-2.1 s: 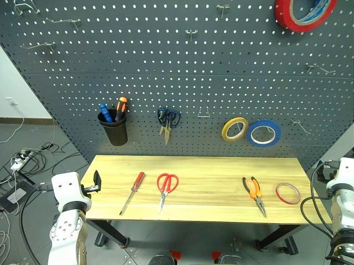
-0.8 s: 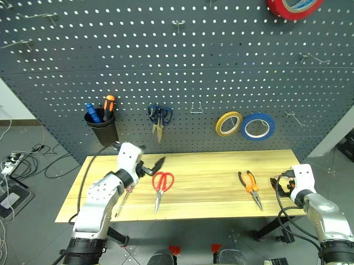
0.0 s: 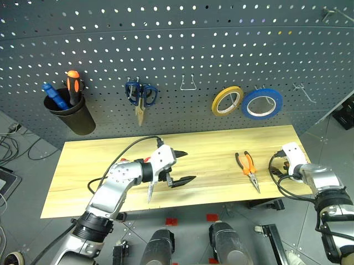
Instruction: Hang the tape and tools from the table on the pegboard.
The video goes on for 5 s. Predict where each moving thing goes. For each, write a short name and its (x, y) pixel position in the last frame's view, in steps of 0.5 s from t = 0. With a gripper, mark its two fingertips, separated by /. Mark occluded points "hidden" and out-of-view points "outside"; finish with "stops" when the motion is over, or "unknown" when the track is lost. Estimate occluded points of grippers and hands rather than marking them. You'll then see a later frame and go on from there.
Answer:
thin red tape roll: (283, 164) (281, 163) (277, 157) (286, 129) (304, 88) (308, 105) (309, 91) (295, 95) (301, 98) (298, 100) (293, 99)
orange-handled pliers: (248, 169) (248, 169) (247, 168) (247, 167) (248, 167) (247, 166) (246, 166) (245, 165) (245, 165) (245, 166) (240, 163)
blue tape roll: (262, 104) (263, 103) (262, 102) (264, 98) (271, 93) (259, 97) (258, 97) (256, 97) (255, 97) (253, 98) (249, 99)
left gripper: (188, 153)/(196, 177) (200, 159)/(208, 184) (202, 150)/(212, 174) (208, 135)/(221, 158) (218, 119)/(232, 143) (216, 123)/(231, 146) (219, 120)/(234, 144) (212, 119)/(227, 142) (186, 140)/(194, 164) (176, 151)/(181, 175) (176, 151)/(182, 175)
right gripper: (273, 169)/(294, 165) (271, 167)/(283, 164) (268, 163)/(274, 162) (274, 137)/(278, 136) (285, 98)/(290, 97) (289, 110)/(293, 109) (287, 101)/(295, 98) (268, 112)/(296, 105) (245, 148)/(269, 145) (234, 166)/(253, 163) (234, 165)/(243, 164)

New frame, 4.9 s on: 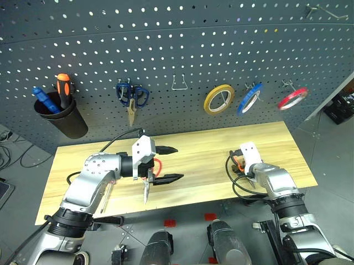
thin red tape roll: (293, 99) (294, 102) (296, 102) (296, 103) (293, 103) (293, 104) (294, 104) (294, 106) (296, 106) (298, 107) (305, 108)
orange-handled pliers: (243, 167) (225, 149) (189, 98) (157, 38) (170, 60) (182, 78) (192, 81) (192, 81) (194, 81) stops
red-handled scissors: (149, 178) (148, 179) (149, 179) (149, 178) (150, 178) (152, 177) (153, 177) (153, 177) stops
red-handled screwdriver: (111, 183) (111, 184) (111, 184) (112, 184) (113, 183) (114, 182) (116, 181) (117, 180) stops
blue tape roll: (249, 99) (248, 100) (250, 101) (252, 101) (253, 101) (255, 102) (257, 102) (257, 102) (258, 103) (260, 103) (262, 103)
left gripper: (179, 151)/(184, 175) (166, 152)/(173, 177) (134, 136)/(152, 153) (136, 128)/(154, 145) (143, 123)/(163, 140) (149, 120)/(169, 136) (142, 136)/(161, 145) (137, 172)/(166, 174) (132, 178)/(160, 179) (131, 184)/(158, 185) (147, 181)/(158, 181)
right gripper: (237, 168)/(247, 167) (221, 153)/(226, 151) (184, 108)/(191, 105) (150, 51)/(159, 49) (165, 71)/(173, 69) (176, 86)/(188, 82) (179, 130)/(199, 113) (181, 182)/(191, 158) (185, 185)/(194, 161) (189, 186)/(198, 162) (191, 186)/(200, 162)

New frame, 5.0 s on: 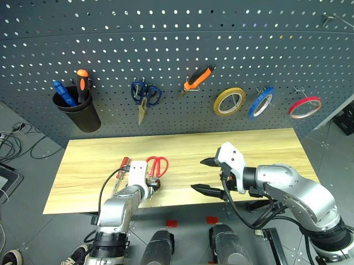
thin red tape roll: (305, 108) (308, 108) (304, 107) (297, 107) (298, 107) (299, 107) (302, 107) (305, 106) (303, 103) (300, 105) (298, 110)
red-handled scissors: (155, 176) (148, 171) (145, 163) (140, 127) (137, 112) (141, 113) (142, 106) (142, 102) (137, 100) (139, 101) (143, 106)
red-handled screwdriver: (119, 178) (119, 178) (117, 179) (118, 179) (118, 179) (117, 179) (117, 179) (117, 178) (114, 179) (110, 174) (96, 133)
left gripper: (147, 181)/(158, 181) (145, 176)/(149, 176) (140, 171)/(143, 172) (131, 135)/(135, 136) (128, 121)/(133, 123) (129, 129)/(136, 131) (107, 157)/(128, 158) (98, 171)/(125, 172) (108, 169)/(126, 171) (110, 165)/(117, 167) (92, 125)/(103, 128)
right gripper: (191, 186)/(200, 162) (190, 188)/(199, 164) (193, 185)/(202, 161) (186, 174)/(196, 146) (183, 166)/(193, 138) (180, 165)/(190, 137) (176, 170)/(188, 144) (166, 177)/(178, 151) (163, 177)/(174, 150) (166, 165)/(177, 138) (167, 164)/(175, 132)

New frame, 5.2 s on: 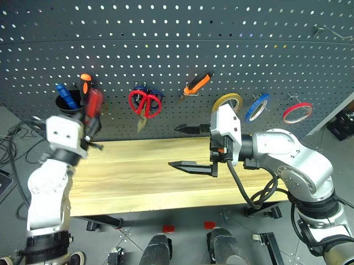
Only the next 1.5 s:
thin red tape roll: (298, 113) (289, 114) (287, 115) (285, 116)
orange-handled pliers: (196, 86) (192, 89) (189, 92) (187, 95)
red-handled scissors: (144, 108) (143, 111) (142, 114) (141, 116)
red-handled screwdriver: (90, 117) (78, 107) (78, 110) (79, 112)
blue tape roll: (257, 108) (252, 110) (249, 111) (246, 112)
left gripper: (85, 109)/(98, 113) (58, 91)/(80, 93) (42, 82)/(73, 82) (27, 73)/(66, 71)
right gripper: (168, 163)/(174, 129) (168, 149)/(177, 116) (167, 136)/(178, 104) (165, 123)/(179, 92)

